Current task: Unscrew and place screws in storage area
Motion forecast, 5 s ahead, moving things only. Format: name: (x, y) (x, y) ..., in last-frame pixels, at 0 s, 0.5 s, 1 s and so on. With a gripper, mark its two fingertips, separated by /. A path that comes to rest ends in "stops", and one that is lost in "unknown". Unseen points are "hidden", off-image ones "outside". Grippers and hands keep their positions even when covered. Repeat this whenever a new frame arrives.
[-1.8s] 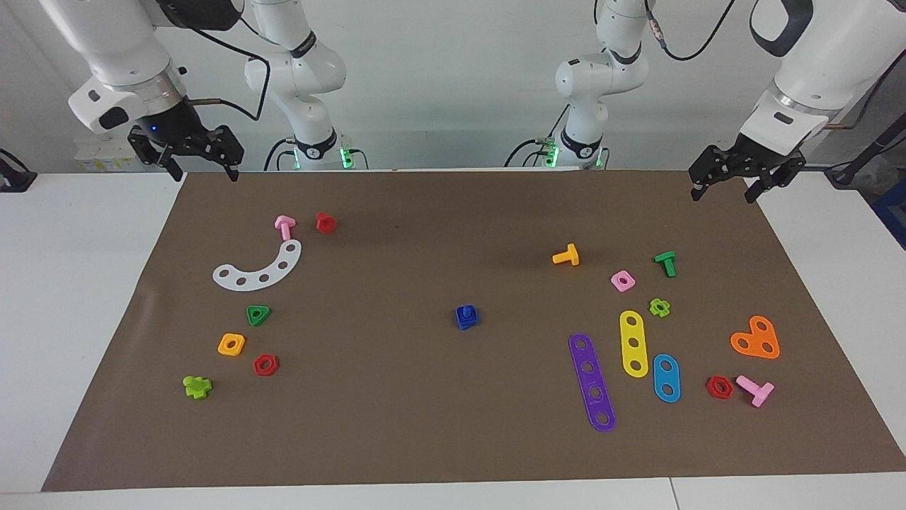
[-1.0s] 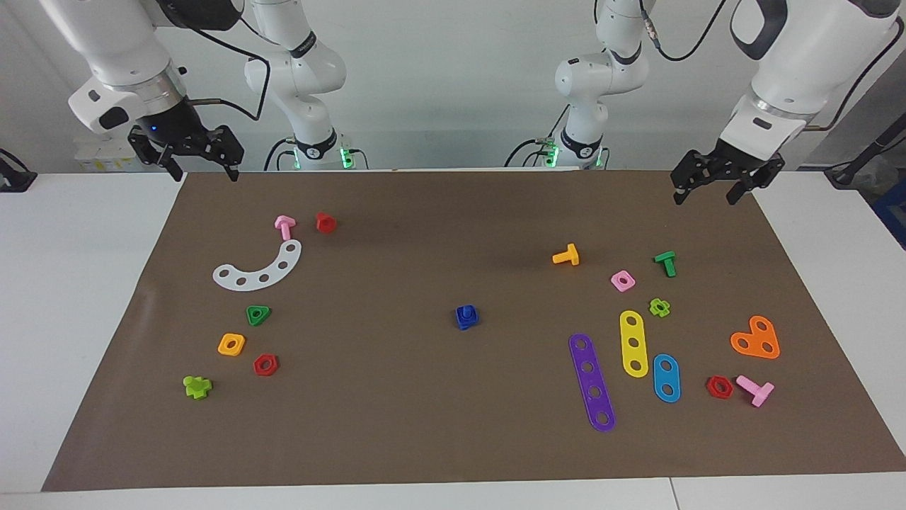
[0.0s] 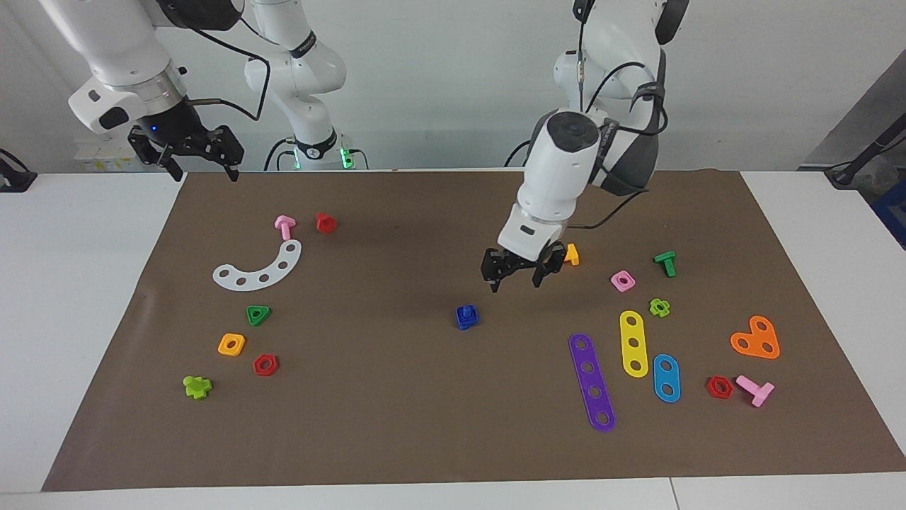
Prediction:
blue square nut: (466, 313) (466, 313) (466, 313) (466, 313) (466, 313) (466, 313) (470, 312) (516, 323) (559, 316) (588, 304) (583, 300)
robot's left gripper: (506, 283)/(544, 278) (463, 312)/(499, 309) (451, 311)/(485, 310) (450, 312)/(482, 312) (453, 313)/(475, 314) (455, 314)/(474, 314) (459, 311)/(479, 311) (494, 321)/(514, 317) (564, 318)/(585, 316) (579, 300)/(598, 300) (575, 292)/(614, 293)
robot's right gripper: (181, 177)/(233, 177) (181, 177)/(233, 177) (181, 177)/(233, 177) (181, 177)/(233, 177) (181, 177)/(233, 177) (181, 177)/(233, 177) (181, 177)/(233, 177) (181, 177)/(233, 177) (200, 184)/(253, 182) (322, 232)/(372, 231) (417, 287)/(463, 286)

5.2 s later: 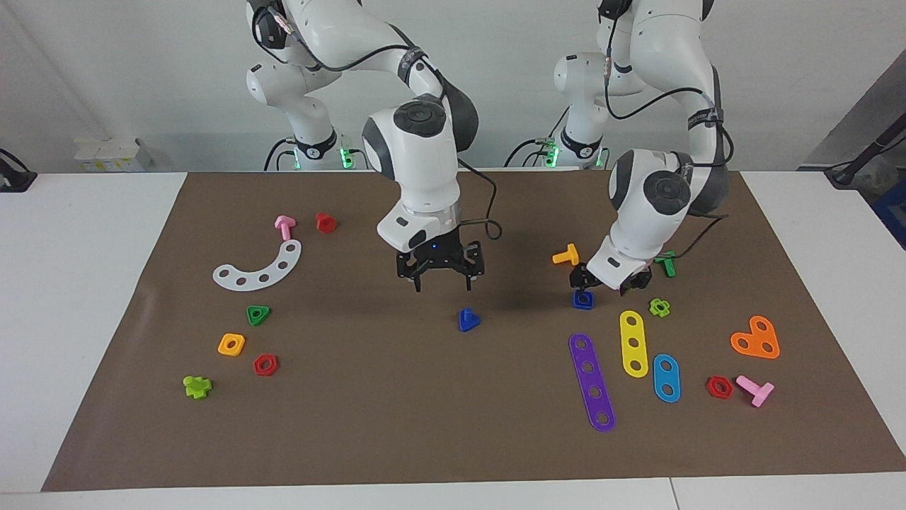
blue triangle-head screw: (469, 320) (469, 320) (469, 320) (469, 320) (467, 320) (416, 311) (340, 305) (289, 311) stops
robot's left gripper: (589, 287)/(630, 287) (624, 256)/(668, 254) (674, 229)/(721, 227) (695, 216)/(743, 218) (691, 200)/(740, 203) stops
robot's right gripper: (429, 293)/(474, 291) (449, 312)/(487, 310) (455, 312)/(479, 311) (453, 319)/(477, 318) (461, 320)/(470, 319) (441, 315)/(450, 315) (300, 296)/(309, 295) (282, 309)/(290, 308) (281, 316)/(289, 315) (263, 317)/(299, 313) (238, 270)/(285, 267)

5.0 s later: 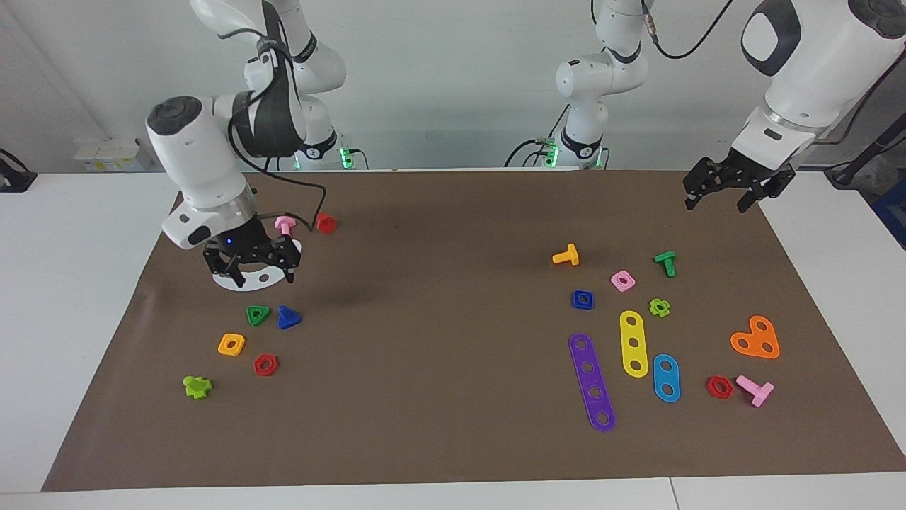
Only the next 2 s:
robot's right gripper: (237, 268)/(284, 265) (204, 210)/(253, 208) (185, 204)/(235, 203) (176, 196)/(226, 197) (177, 192)/(228, 192)

